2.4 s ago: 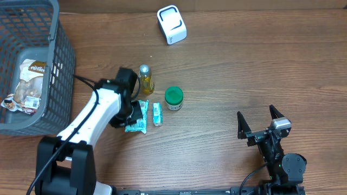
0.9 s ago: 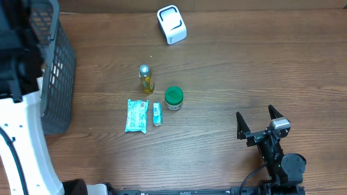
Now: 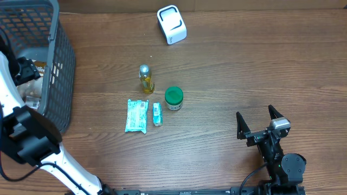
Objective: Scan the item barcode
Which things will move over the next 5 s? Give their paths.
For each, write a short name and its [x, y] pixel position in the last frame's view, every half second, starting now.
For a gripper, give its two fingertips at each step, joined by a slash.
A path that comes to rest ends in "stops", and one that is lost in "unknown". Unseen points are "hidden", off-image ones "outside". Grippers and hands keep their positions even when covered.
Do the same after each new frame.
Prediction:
brown and cream snack pouch: [27, 88] [27, 88] [27, 88] [27, 87] [26, 76] [18, 58] [8, 46] [65, 60] [115, 87] [116, 102] [116, 110]
robot's left gripper: [13, 90]/[36, 80] [27, 101]/[52, 90] [26, 100]/[51, 90] [33, 103]/[47, 97] [38, 100]/[45, 97] [4, 69]/[10, 64] [12, 67]/[17, 63] [83, 85]/[86, 83] [119, 106]/[121, 105] [121, 118]/[122, 118] [121, 126]/[125, 124]

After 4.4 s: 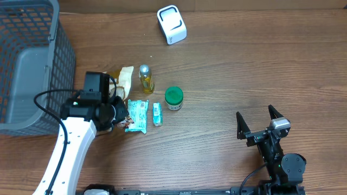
brown and cream snack pouch: [115, 100] [116, 109] [117, 113] stops
robot's left gripper: [120, 115]/[121, 115] [122, 125]/[124, 123] [121, 126]/[127, 122] [118, 128]/[131, 120] [103, 107]/[128, 96] [80, 106]/[108, 96] [72, 103]/[101, 94] [78, 103]/[106, 95] stops

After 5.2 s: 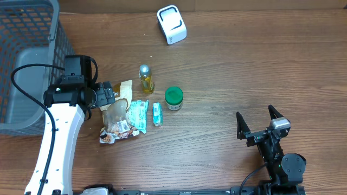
robot's right gripper: [240, 113]/[268, 106] [240, 113]/[268, 106] [238, 114]/[263, 107] [241, 115]/[266, 105] [246, 104]/[273, 97] [236, 85]/[260, 89] [213, 92]/[232, 97] [180, 98]/[204, 92] [169, 96]/[192, 87] [172, 93]/[196, 84] [173, 93]/[197, 84]

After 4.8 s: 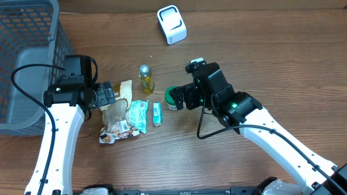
robot's right gripper: [172, 93]/[197, 84] [173, 93]/[197, 84] [169, 95]/[192, 86] [166, 104]/[188, 95] [178, 97]/[205, 99] [182, 97]/[209, 101] [167, 94]/[193, 96] [159, 94]/[185, 93] [161, 96]/[187, 95] [165, 93]/[190, 94] [164, 94]/[190, 95]

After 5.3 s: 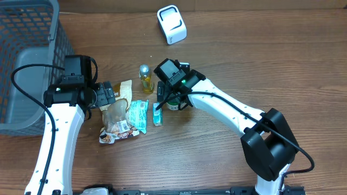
green-lidded jar: [174, 99] [174, 99] [174, 99] [174, 99] [177, 99] [185, 98] stops
robot's right gripper: [164, 94]/[190, 94] [167, 95]/[192, 94] [166, 96]/[191, 95] [165, 96]/[190, 96] [172, 98]/[197, 98] [179, 97]/[204, 98] [175, 94]/[200, 95] [175, 95]/[196, 96] [175, 94]/[195, 95] [175, 94]/[195, 95] [177, 93]/[195, 94]

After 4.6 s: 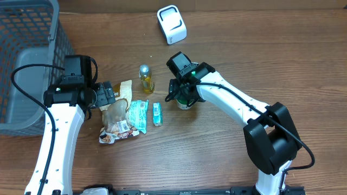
green-lidded jar: [185, 98] [185, 98] [185, 99] [185, 102] [186, 104] stops
robot's right gripper: [174, 94]/[195, 95] [178, 93]/[195, 94] [179, 94]/[195, 95] [180, 99]/[195, 100] [180, 102]/[195, 102] [177, 106]/[199, 105] [171, 98]/[197, 98] [172, 99]/[198, 99] [175, 104]/[199, 106] [177, 106]/[198, 108] [178, 108]/[198, 111]

